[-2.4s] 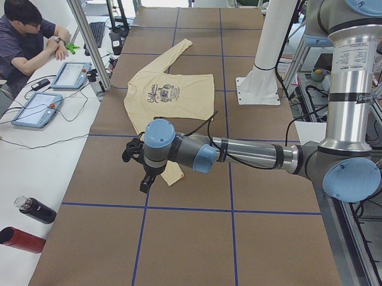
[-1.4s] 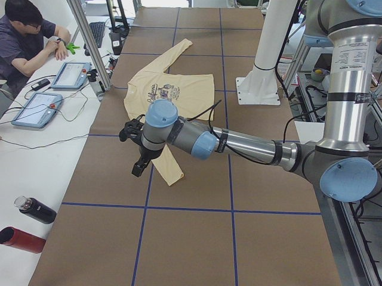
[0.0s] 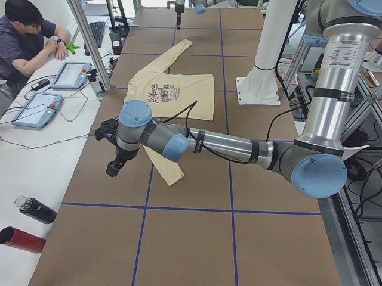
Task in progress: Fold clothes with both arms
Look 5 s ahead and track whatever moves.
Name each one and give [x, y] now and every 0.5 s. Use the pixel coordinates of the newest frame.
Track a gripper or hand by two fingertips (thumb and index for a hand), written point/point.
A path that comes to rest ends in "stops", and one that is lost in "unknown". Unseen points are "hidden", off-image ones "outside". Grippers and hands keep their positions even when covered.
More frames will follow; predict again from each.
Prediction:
robot's right gripper: [179, 28]/[179, 24] [183, 38]/[183, 34] [185, 42]/[185, 37] [185, 42]/[185, 39] [186, 42]/[185, 40] [186, 41]/[186, 40] [186, 40]/[186, 40] [176, 40]/[176, 40] [164, 41]/[164, 41] [156, 52]/[156, 52] [145, 70]/[145, 70]

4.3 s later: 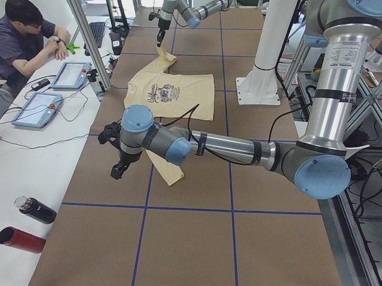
robot's left gripper: [119, 176]/[134, 160] [119, 177]/[134, 160] [119, 177]/[134, 160] [120, 177]/[134, 160] [120, 177]/[135, 160] [124, 175]/[139, 160] [141, 177]/[152, 161] [161, 184]/[168, 167] [173, 182]/[178, 165] [179, 178]/[182, 165] [180, 177]/[183, 166]
robot's right gripper: [158, 48]/[158, 48] [148, 64]/[148, 64] [142, 78]/[142, 78] [145, 90]/[146, 90] [144, 92]/[149, 86] [146, 82]/[151, 74] [156, 61]/[159, 54] [165, 40]/[165, 33] [171, 28]/[169, 21] [174, 23]/[171, 18] [174, 23]/[171, 17]

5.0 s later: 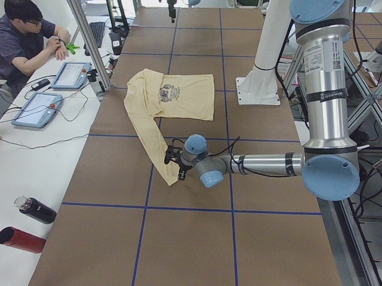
yellow long-sleeve shirt: [164, 106] [164, 106] [164, 106] [164, 106] [164, 106] [164, 106] [164, 106] [164, 105] [165, 101] [167, 98] [167, 95]
robot's left gripper: [180, 177]/[183, 166] [178, 178]/[181, 168] [178, 178]/[181, 169] [178, 177]/[181, 169] [180, 178]/[182, 170] [181, 178]/[182, 173] [180, 172]/[180, 172] [172, 150]/[172, 150] [158, 101]/[158, 101] [146, 66]/[146, 66] [145, 51]/[145, 51]

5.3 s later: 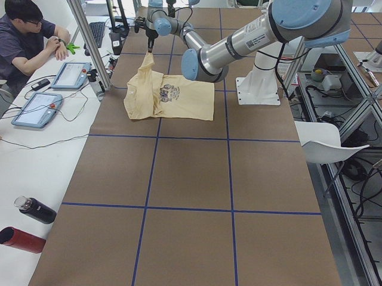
robot's left gripper: [151, 53]/[151, 53] [155, 52]/[155, 47] [158, 61]/[161, 52] [165, 85]/[171, 76] [181, 105]/[187, 95] [199, 119]/[203, 107] [210, 121]/[212, 110] [213, 119]/[215, 111] [214, 120]/[215, 114] [213, 120]/[214, 114] [212, 119]/[213, 111]
robot's right gripper: [173, 23]/[170, 17] [172, 23]/[170, 17] [172, 27]/[171, 22] [182, 40]/[182, 35] [200, 56]/[200, 49] [210, 61]/[209, 54] stops

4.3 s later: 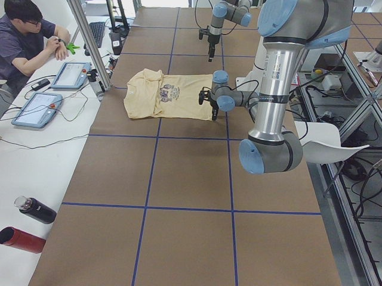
hand on the left: [55, 38]/[59, 41] [55, 39]/[60, 41] [56, 39]/[60, 41] [55, 38]/[59, 41] [50, 34]/[55, 38] [45, 33]/[51, 36] [41, 33]/[47, 35] [43, 37]/[49, 37] [50, 42]/[56, 43] [58, 46]/[63, 50] [63, 50]/[68, 54]
robot's right gripper: [210, 62]/[210, 55] [210, 62]/[210, 55] [210, 62]/[210, 55] [211, 62]/[210, 55] [211, 62]/[210, 55] [211, 62]/[211, 56] [211, 62]/[211, 56] [211, 62]/[211, 56] [211, 63]/[211, 56] [212, 67]/[212, 60] [211, 74]/[211, 68]

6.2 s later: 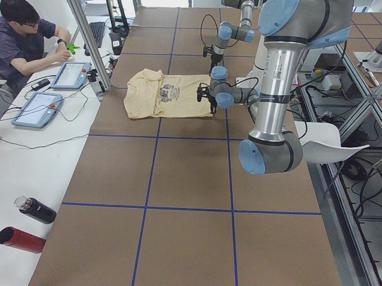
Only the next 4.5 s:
yellow long-sleeve shirt: [168, 95] [168, 95] [168, 95] [170, 94] [180, 90] [185, 90] [185, 92] [184, 93] [182, 93] [179, 94]
robot's left gripper: [212, 113]/[212, 113] [212, 113]/[212, 113] [212, 113]/[212, 113] [215, 106]/[215, 106] [228, 86]/[228, 86] [237, 77]/[237, 77] [214, 84]/[214, 84] [190, 84]/[190, 84] [176, 89]/[176, 89] [167, 104]/[167, 104]
robot's right gripper: [211, 76]/[211, 73] [211, 76]/[211, 75] [211, 75]/[211, 75] [213, 71]/[213, 71] [223, 55]/[223, 55] [231, 47]/[231, 47] [214, 53]/[214, 53] [193, 52]/[193, 52] [180, 52]/[180, 52] [169, 60]/[169, 60]

